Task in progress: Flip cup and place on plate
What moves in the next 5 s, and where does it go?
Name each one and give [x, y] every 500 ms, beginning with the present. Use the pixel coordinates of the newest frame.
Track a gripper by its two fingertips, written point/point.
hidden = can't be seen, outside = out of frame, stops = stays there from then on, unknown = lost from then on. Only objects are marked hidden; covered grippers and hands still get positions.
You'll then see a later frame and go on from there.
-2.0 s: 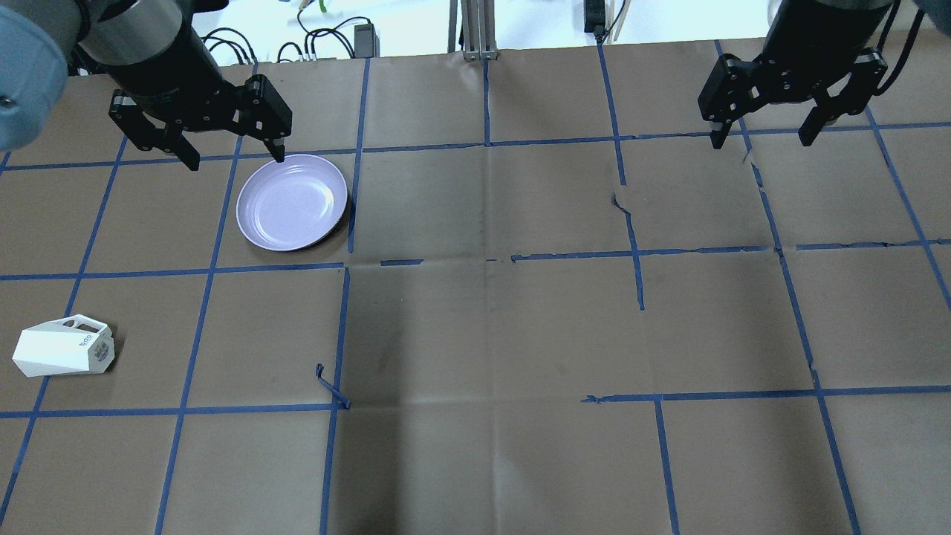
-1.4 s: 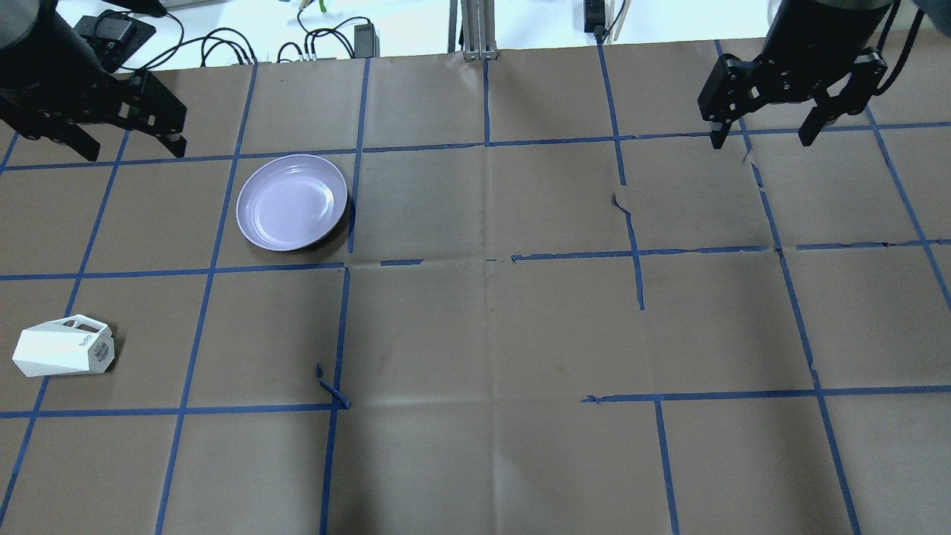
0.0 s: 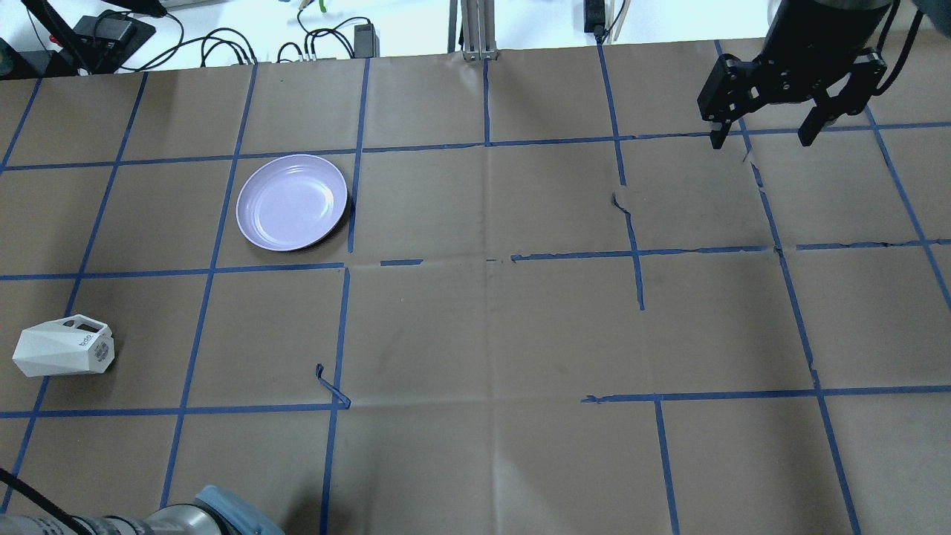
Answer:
white faceted cup: [64, 348] [64, 348] [64, 348] [67, 346] [71, 343] [74, 340] [87, 295] [99, 250] [136, 220] [200, 208] [264, 195]
robot's left gripper: outside outside outside [18, 327]/[8, 327] [38, 330]/[30, 329] [41, 321]/[40, 321] [33, 282]/[33, 282] [85, 205]/[86, 205] [189, 160]/[191, 160] [258, 162]/[259, 162] [282, 177]/[284, 177]

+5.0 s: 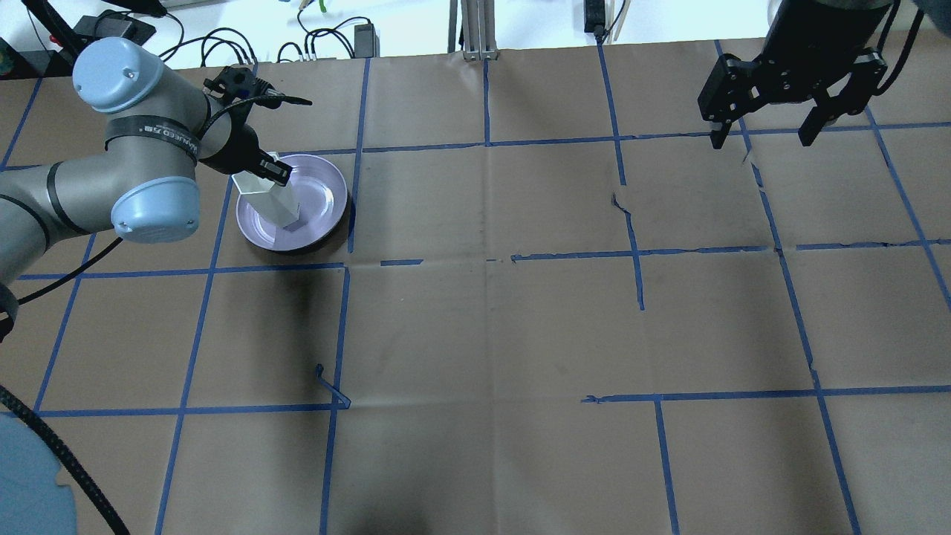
robot's left gripper: [283, 177]/[284, 178] [288, 186]/[290, 187] [293, 185]/[295, 185] [293, 186]/[299, 188] [269, 178]/[304, 187] [237, 158]/[297, 158] [208, 155]/[282, 146] [190, 177]/[268, 169] stops

